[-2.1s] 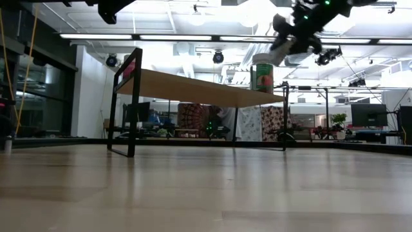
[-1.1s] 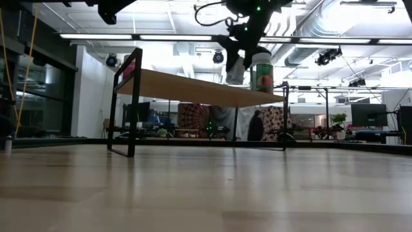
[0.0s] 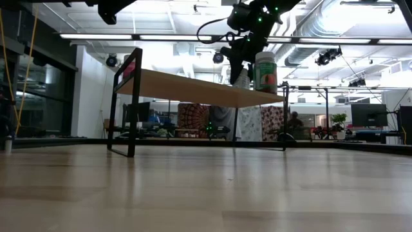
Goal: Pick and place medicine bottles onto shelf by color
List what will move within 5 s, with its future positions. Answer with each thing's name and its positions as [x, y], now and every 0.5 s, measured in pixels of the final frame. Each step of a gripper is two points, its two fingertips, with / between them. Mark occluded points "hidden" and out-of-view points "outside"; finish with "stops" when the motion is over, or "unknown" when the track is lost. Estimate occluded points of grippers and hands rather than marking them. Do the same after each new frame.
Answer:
robot's right gripper: [232, 84]/[243, 86] [233, 85]/[244, 87] [236, 86]/[248, 87] [238, 87]/[249, 88] [238, 87]/[249, 88] [237, 86]/[249, 88] [235, 86]/[251, 88] [232, 78]/[247, 81] [240, 48]/[252, 51] [263, 17]/[269, 31] [269, 21]/[277, 35]

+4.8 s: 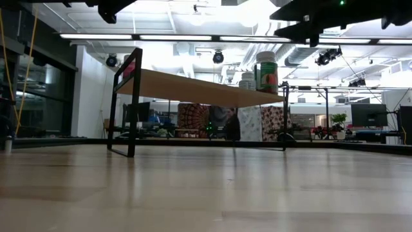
robot's right gripper: [269, 19]/[274, 33] [270, 25]/[278, 40] [335, 40]/[334, 67] outside outside outside outside outside outside outside outside

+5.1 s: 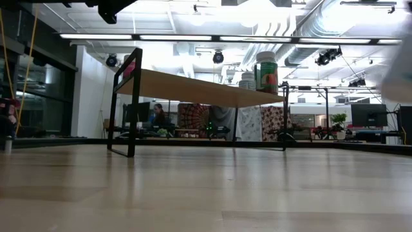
white bottle with blue label: [404, 66] [258, 28] [227, 57] [229, 77] [232, 80] [233, 81] [233, 81] [234, 80] [236, 80] [238, 80] [242, 83]
robot's right gripper: outside [248, 1]/[255, 11] [226, 44]/[235, 47] [228, 69]/[237, 71] [231, 70]/[240, 71] [231, 70]/[240, 71] [232, 70]/[241, 71] [232, 70]/[241, 71] [233, 71]/[242, 71] [232, 71]/[243, 72] [229, 70]/[244, 72]

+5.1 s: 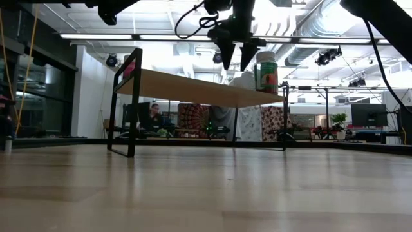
white bottle with blue label: [243, 84] [243, 84] [243, 84] [243, 84] [243, 84] [243, 84] [241, 84] [237, 68] [229, 44] [225, 47] [234, 53]
robot's right gripper: [227, 70]/[242, 71] [225, 51]/[236, 51] [259, 52]/[273, 53] [234, 71]/[254, 78] [235, 74]/[256, 80] [236, 77]/[255, 82] [238, 85]/[250, 88] [227, 68]/[238, 73] [248, 24]/[258, 31] [228, 42]/[239, 51] [236, 39]/[246, 47]

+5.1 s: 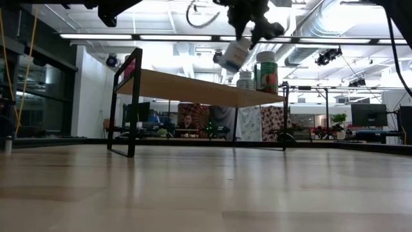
small white medicine bottle: [246, 84] [246, 84] [246, 84] [244, 84] [241, 84] stops
white bottle with blue label: [236, 55] [267, 66] [265, 71] [264, 74] [260, 74] [254, 69] [245, 44] [236, 21] [233, 7] [232, 10] [219, 5]
wooden shelf with black frame: [197, 98] [197, 98] [197, 98] [196, 98] [192, 98] [189, 97] stops
pink medicine bottle: [131, 71] [131, 71] [131, 71] [130, 71] [126, 71] [122, 70] stops
robot's left gripper: outside outside outside outside outside outside outside outside outside outside outside/[189, 11]
robot's right gripper: [240, 41]/[251, 49] [277, 55]/[289, 60] [268, 57]/[279, 63] [265, 63]/[276, 68] [263, 64]/[273, 69] [257, 62]/[268, 68] [251, 42]/[260, 50] [256, 5]/[257, 18] outside/[255, 7] outside outside/[224, 3]

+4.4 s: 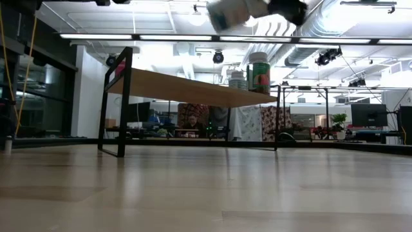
white bottle with blue label: [234, 11] [221, 6] [209, 2] [200, 1] [193, 1] hidden hidden hidden hidden hidden hidden
robot's left gripper: outside outside/[184, 7] outside/[193, 1] outside outside/[189, 3] outside outside outside outside outside outside
robot's right gripper: outside/[257, 18] outside outside/[220, 13] outside/[220, 10] outside/[225, 12] [236, 1]/[239, 20] outside outside outside outside outside

